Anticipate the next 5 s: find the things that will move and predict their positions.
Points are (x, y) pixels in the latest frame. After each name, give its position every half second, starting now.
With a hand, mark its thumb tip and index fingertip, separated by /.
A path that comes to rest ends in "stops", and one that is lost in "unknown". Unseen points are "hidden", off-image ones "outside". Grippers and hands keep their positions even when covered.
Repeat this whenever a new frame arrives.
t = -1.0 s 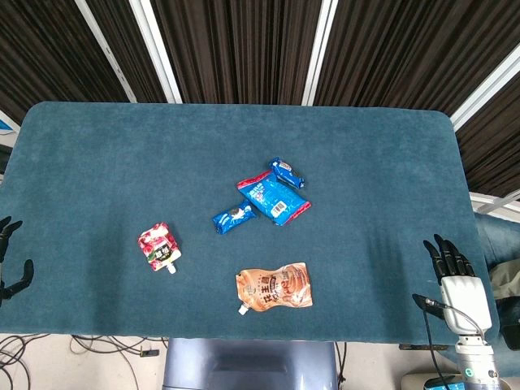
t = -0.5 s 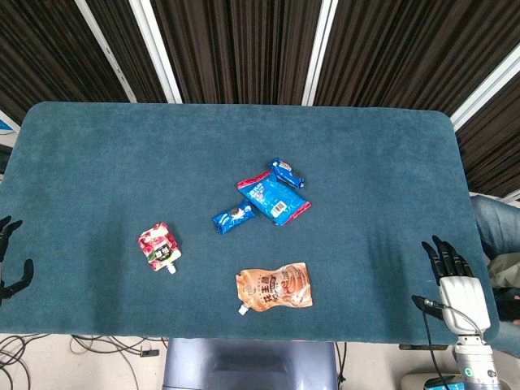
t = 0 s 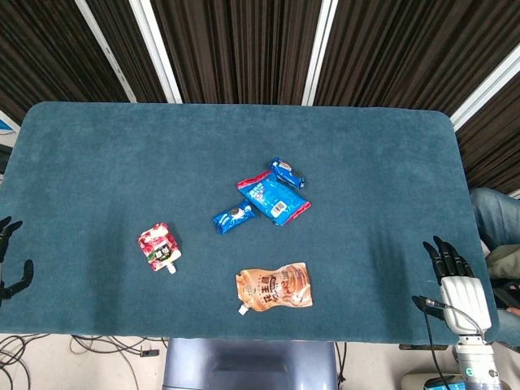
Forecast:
small blue cookie packet: (234, 217) (234, 217) (234, 217) (234, 217) (234, 217) (234, 217) (232, 220) (232, 223) (230, 230) (240, 225) (273, 225)
right robot hand: (413, 297)/(423, 242) (388, 284)/(392, 229) (340, 256)/(328, 201) (279, 238)/(270, 199) (249, 232)/(240, 200) (243, 230)/(234, 206) (237, 232)/(225, 205) (235, 233)/(224, 209) (233, 235)/(225, 219) (245, 232)/(239, 218) (276, 234)/(273, 215)

